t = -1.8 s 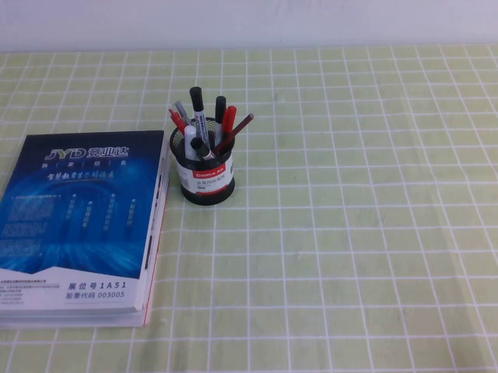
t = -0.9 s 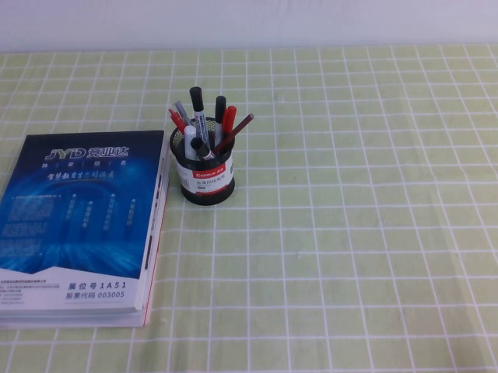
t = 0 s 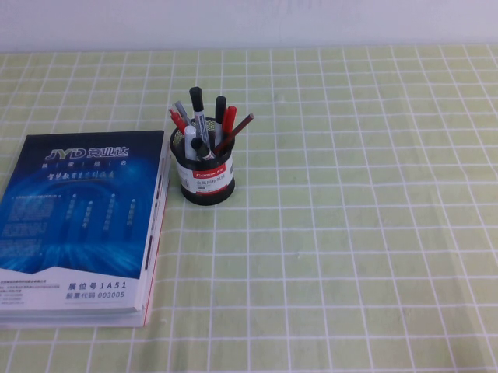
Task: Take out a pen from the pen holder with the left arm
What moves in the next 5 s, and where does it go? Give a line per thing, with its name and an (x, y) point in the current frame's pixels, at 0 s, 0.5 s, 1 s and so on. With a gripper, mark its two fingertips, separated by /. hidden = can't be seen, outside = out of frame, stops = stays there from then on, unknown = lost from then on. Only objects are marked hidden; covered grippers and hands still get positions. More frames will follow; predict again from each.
robot's left gripper: outside outside outside outside outside outside outside outside (88, 147)/(88, 147) (118, 139)/(118, 139) (166, 137)/(166, 137)

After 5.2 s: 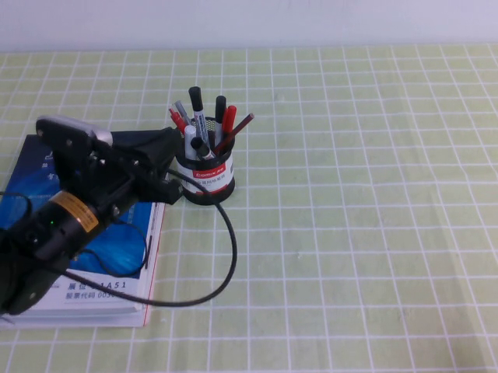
white marker pen: (193, 157) (193, 157) (193, 157) (197, 156) (204, 155) (209, 151) (204, 139) (201, 136) (200, 133) (195, 111) (187, 106)
black mesh pen holder: (204, 162) (204, 162) (204, 162) (210, 165) (219, 169) (226, 172) stops
robot's left gripper: (175, 136)/(176, 137) (176, 108)/(191, 112) (186, 100)/(201, 103) (204, 110)/(219, 114) (200, 120)/(215, 125) (203, 120)/(209, 122) (198, 97)/(204, 99) (193, 99)/(199, 101) (191, 102)/(198, 104) (185, 66)/(192, 68) (165, 55)/(173, 57)

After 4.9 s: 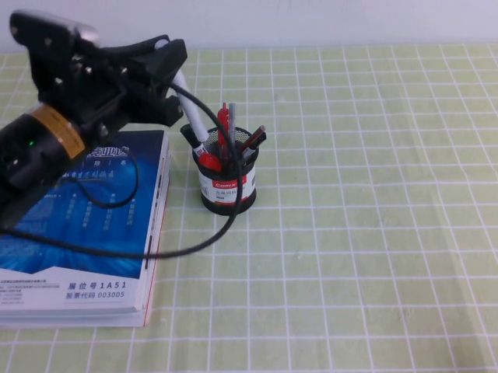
white marker pen: (184, 92) (199, 162) (215, 213) (230, 235) (217, 257) (211, 261) stops
robot's left gripper: (171, 48)/(179, 50) (161, 121)/(168, 124) (214, 197)/(219, 199) (229, 201)/(240, 205) (208, 170)/(228, 178) (174, 141)/(189, 146) (114, 183)/(114, 183) (107, 188)/(107, 188) (53, 265)/(53, 265) outside outside

